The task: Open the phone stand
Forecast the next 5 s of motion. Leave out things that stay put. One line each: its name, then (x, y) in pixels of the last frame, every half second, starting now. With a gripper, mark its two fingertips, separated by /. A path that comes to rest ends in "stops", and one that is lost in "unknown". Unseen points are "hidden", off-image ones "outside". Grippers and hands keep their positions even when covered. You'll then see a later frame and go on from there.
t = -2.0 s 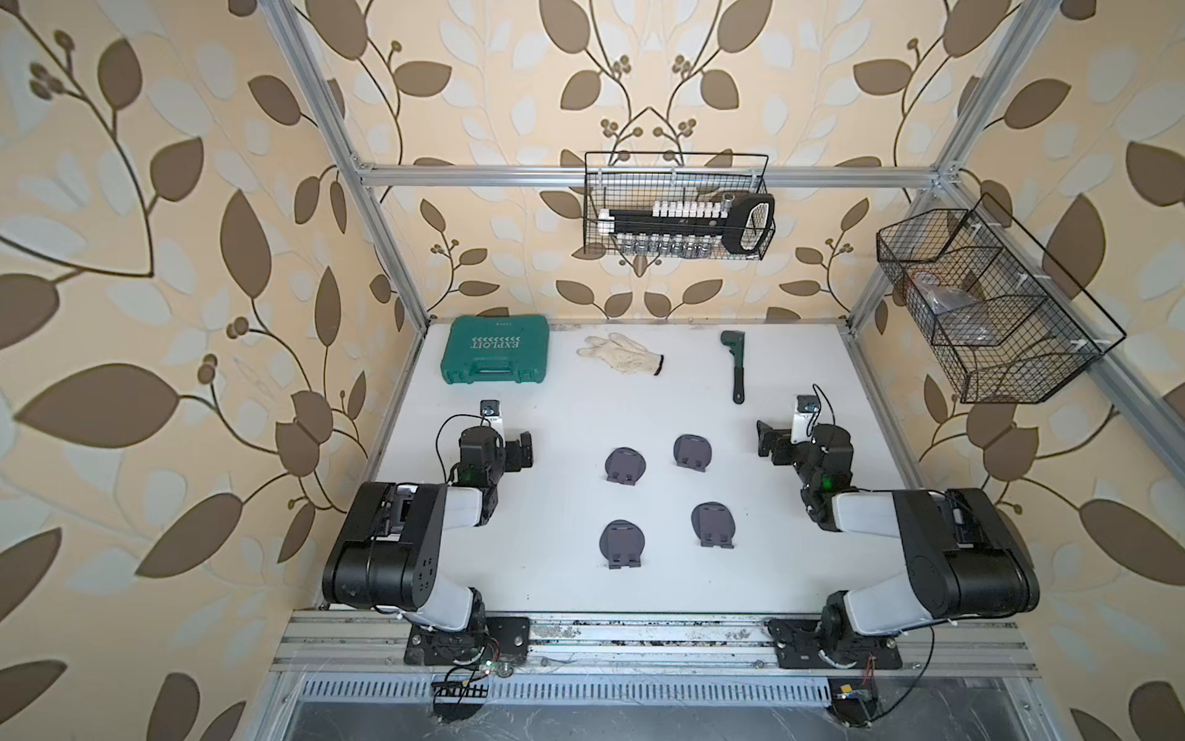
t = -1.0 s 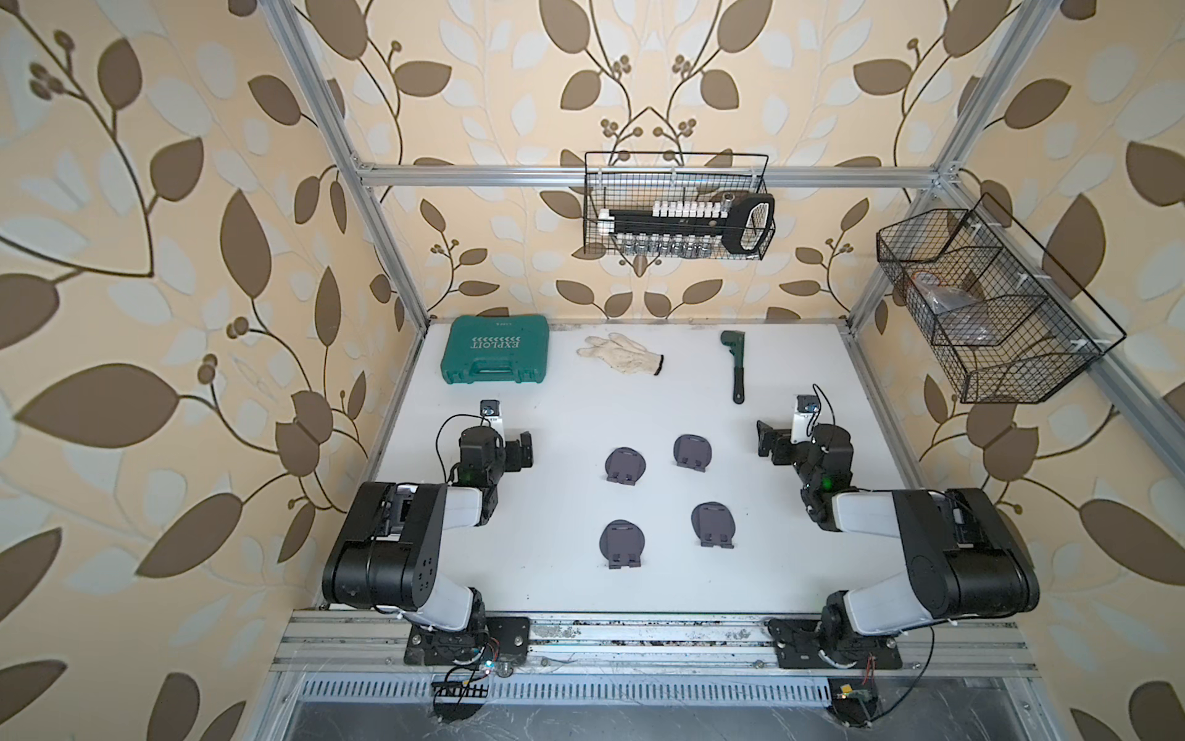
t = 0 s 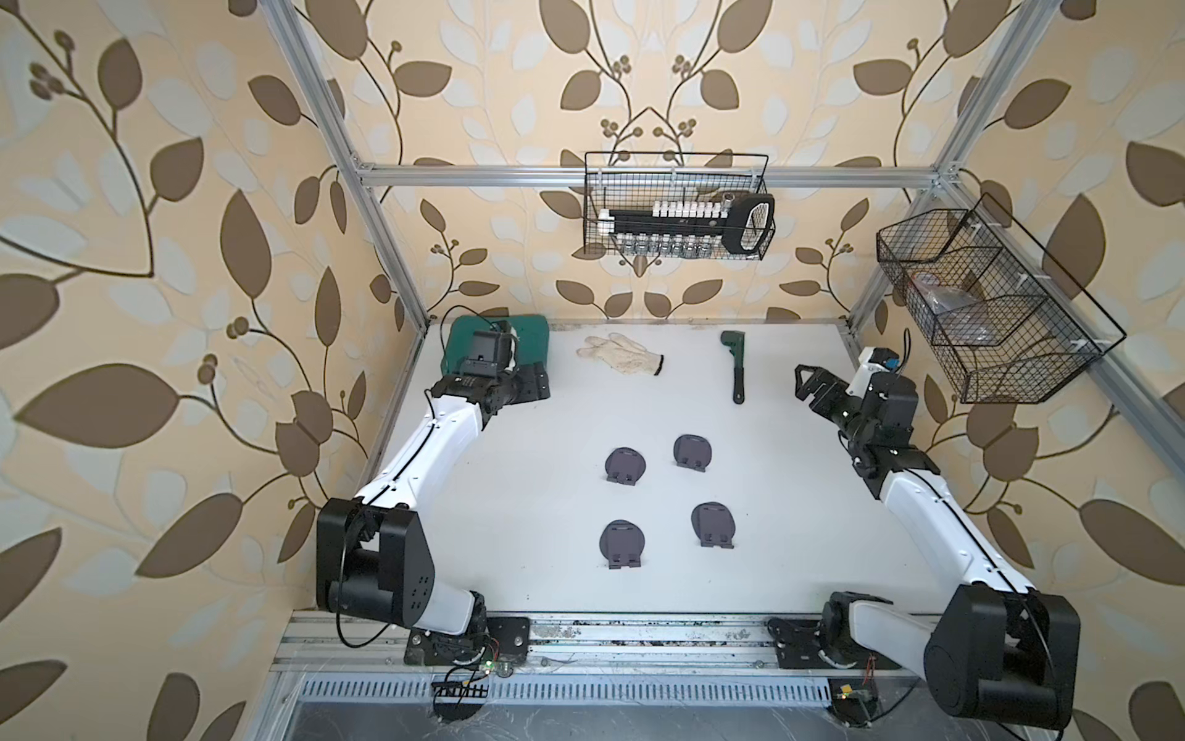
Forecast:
dark purple folding phone stand: (626, 465) (626, 465) (626, 465) (626, 465) (626, 466) (628, 467) (631, 465) (633, 459) (626, 432) (618, 404) (619, 402)
robot's left gripper: (507, 386)/(547, 381) (599, 429)/(615, 426) (615, 447)/(630, 443) (616, 445)/(632, 442) (611, 454)/(624, 451) (616, 461)/(627, 458) (627, 458)/(630, 457) (633, 452)/(634, 451) (618, 412)/(619, 412) (612, 392)/(612, 391) (611, 391)/(612, 390)
robot's right gripper: (801, 369)/(838, 391) (765, 380)/(794, 398) (711, 420)/(736, 430) (678, 440)/(701, 446) (663, 450)/(685, 455) (657, 452)/(679, 458) (654, 455)/(674, 460) (655, 455)/(674, 460) (673, 426)/(686, 431) (665, 412)/(668, 416) (649, 413)/(651, 417)

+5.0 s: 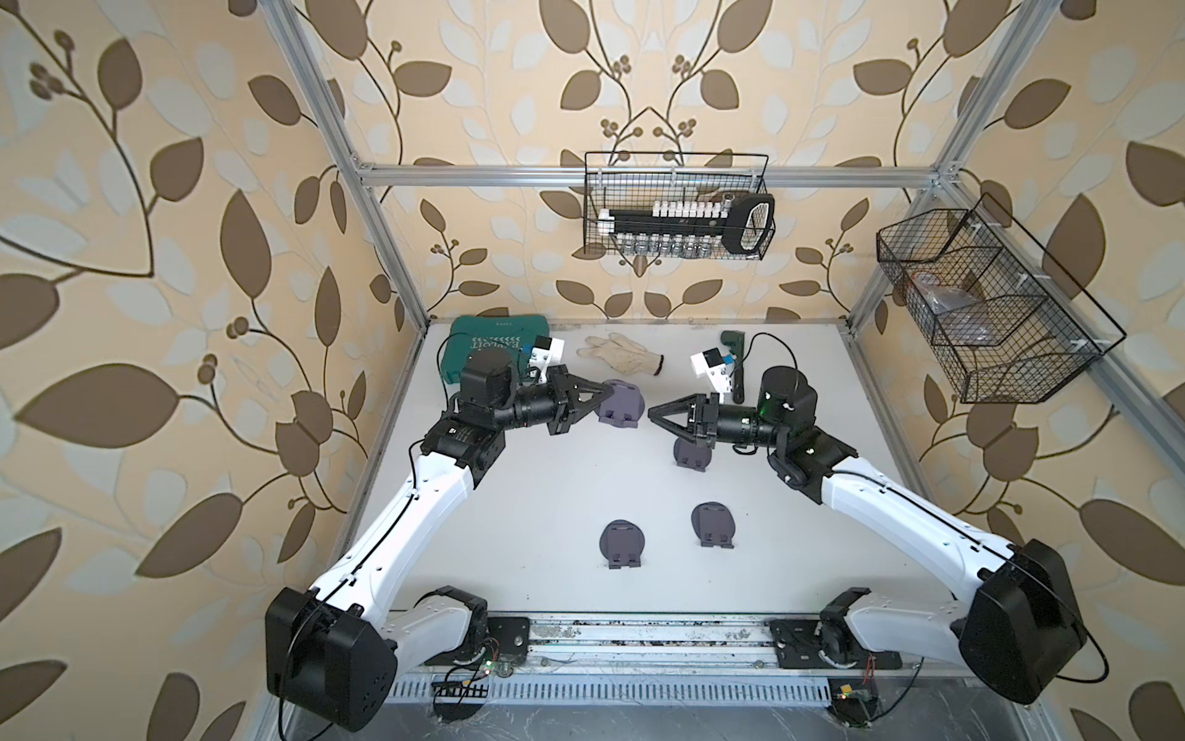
robot's right gripper: (651, 413)/(652, 417) (639, 421)/(641, 425) (631, 410)/(632, 414) (627, 405)/(627, 406) (625, 399)/(626, 400) (625, 405)/(626, 406) (622, 409)/(622, 410) (621, 421)/(621, 422) (618, 421)/(619, 423) (622, 422)/(623, 424) (632, 420)/(632, 421)

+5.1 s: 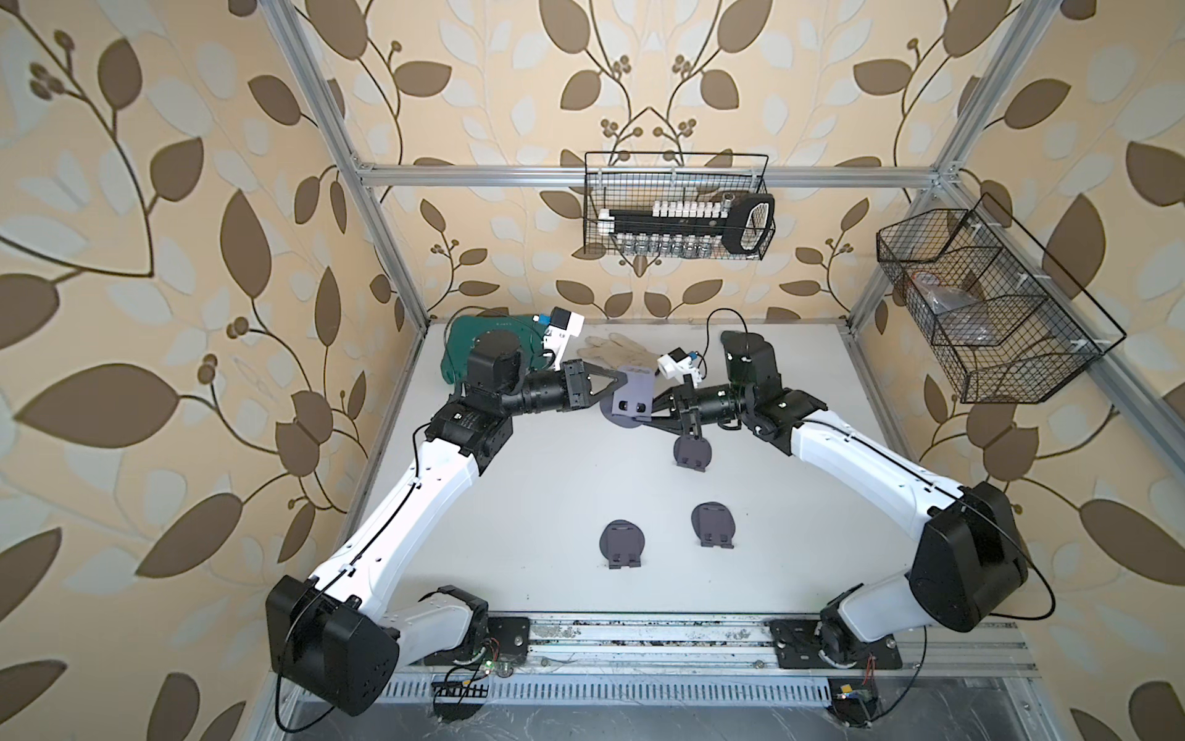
dark purple folding phone stand: (628, 398) (626, 392) (626, 390) (625, 390) (624, 396) (628, 393) (627, 388) (623, 387) (618, 378) stops
robot's left gripper: (624, 378)/(625, 378) (621, 367)/(622, 367) (621, 368)/(622, 367) (622, 371)/(623, 370) (620, 376)/(621, 376) (624, 379)/(625, 379) (624, 374)/(625, 374) (623, 375)/(624, 374) (616, 364)/(616, 364) stops
robot's right gripper: (636, 416)/(636, 417) (656, 393)/(660, 408) (657, 369)/(658, 389) (621, 378)/(623, 395) (617, 379)/(617, 386) (632, 387)/(633, 403) (662, 391)/(664, 409) (638, 396)/(641, 412) (623, 380)/(624, 393) (623, 366)/(622, 381) (622, 367)/(621, 372)

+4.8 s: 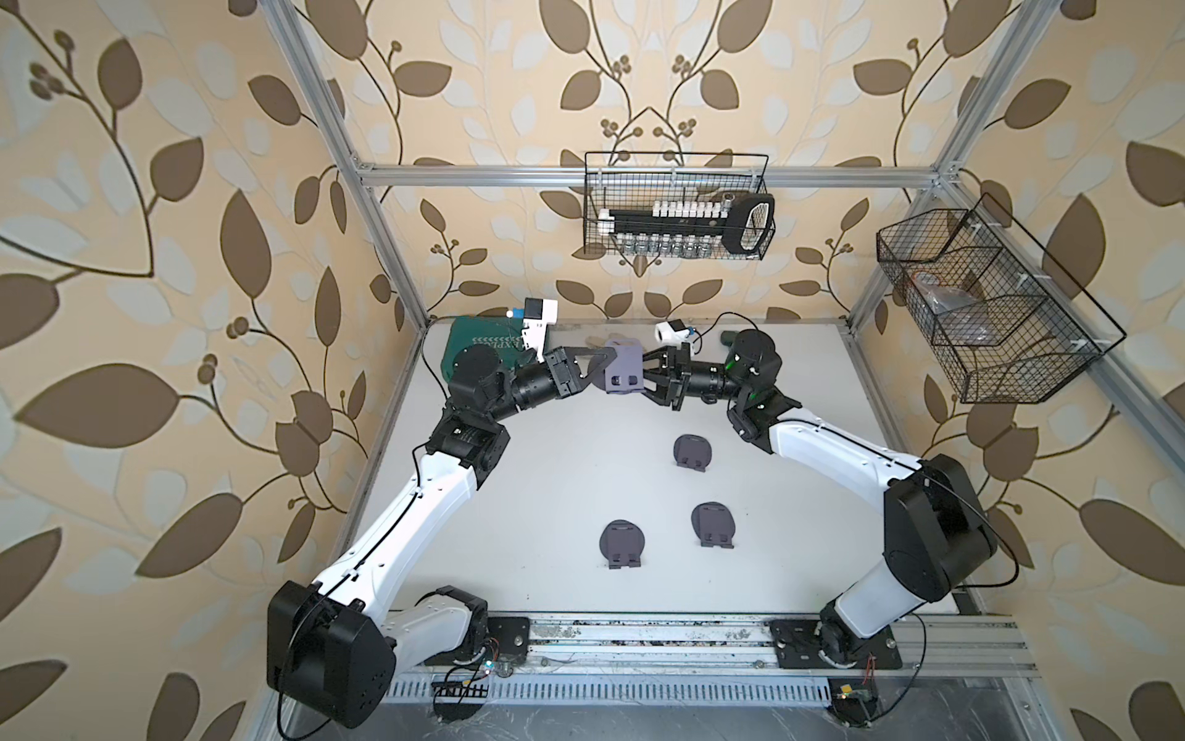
dark purple folding phone stand: (617, 369) (618, 369) (626, 375) (633, 379) (635, 378) (631, 372) (628, 371) (632, 383) (637, 397) stops
robot's left gripper: (616, 354)/(616, 354) (616, 354)/(616, 354) (623, 360)/(624, 359) (628, 367)/(629, 366) (629, 360)/(630, 359) (626, 356)/(626, 355) (624, 354)/(624, 353) (631, 367)/(631, 366) (631, 376)/(632, 376) (629, 388)/(630, 389) (637, 385)/(637, 386)
robot's right gripper: (622, 365)/(620, 377) (623, 367)/(623, 368) (633, 378)/(633, 379) (639, 394)/(641, 403) (649, 400)/(650, 409) (636, 393)/(636, 404) (627, 389)/(627, 390) (632, 418)/(632, 419) (634, 420)/(634, 422) (638, 432)/(638, 433) (638, 432)/(638, 433)

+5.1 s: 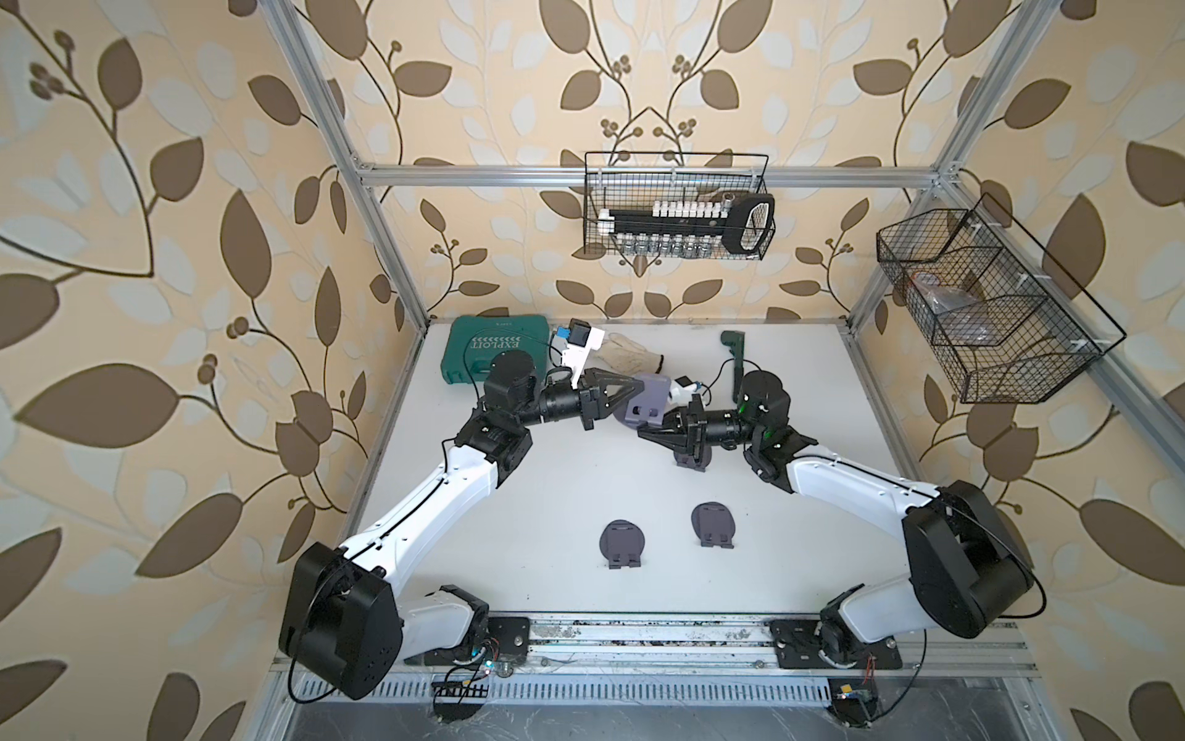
dark purple folding phone stand: (643, 402) (635, 377) (624, 404) (618, 426) (613, 422) (613, 422) (613, 422) hidden hidden (613, 422) (613, 422)
robot's left gripper: (639, 381)/(639, 382) (629, 343)/(630, 343) (624, 386)/(625, 386) (618, 409)/(618, 409) (606, 412)/(611, 411) (592, 398)/(606, 397) (671, 424)/(691, 431) (665, 448)/(687, 450) (674, 441)/(694, 443) (683, 438)/(701, 440) (686, 438)/(703, 439)
robot's right gripper: (639, 432)/(639, 434) (647, 441)/(647, 443) (688, 415)/(690, 418) (684, 431)/(686, 433) (682, 432)/(684, 434) (686, 427)/(687, 428) (721, 442)/(731, 447) (728, 448)/(745, 456) stops

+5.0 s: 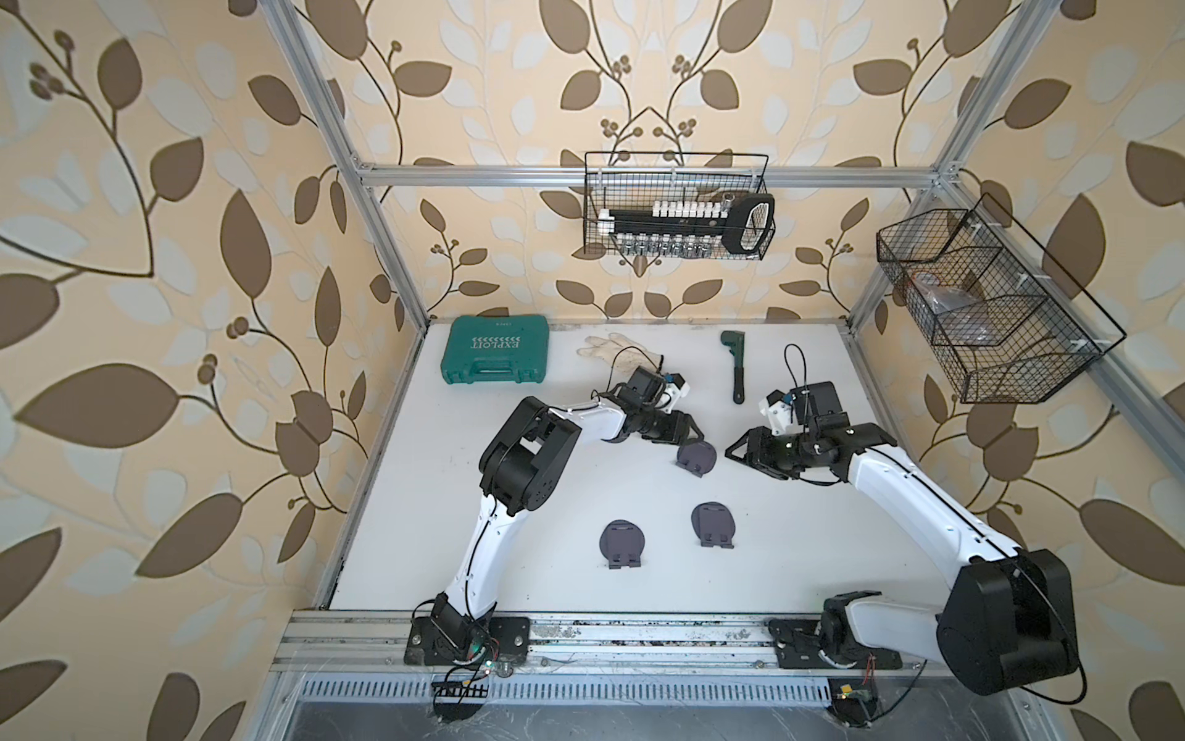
dark purple folding phone stand: (696, 458) (696, 459) (696, 459) (702, 461) (710, 461) (713, 430) (676, 424) (660, 423) stops
robot's left gripper: (686, 438)/(703, 439) (684, 442)/(701, 445) (687, 444)/(701, 447) (699, 452)/(711, 453) (714, 452)/(715, 452) (716, 427)/(717, 427) (673, 415)/(674, 414) (651, 414)/(652, 414) stops
robot's right gripper: (729, 454)/(746, 462) (729, 461)/(745, 468) (729, 461)/(744, 468) (729, 463)/(744, 470) (738, 461)/(751, 468) (748, 457)/(760, 464) (747, 435)/(751, 442) (697, 460)/(701, 465) (693, 451)/(696, 455) (678, 455)/(681, 459) (672, 437)/(675, 441)

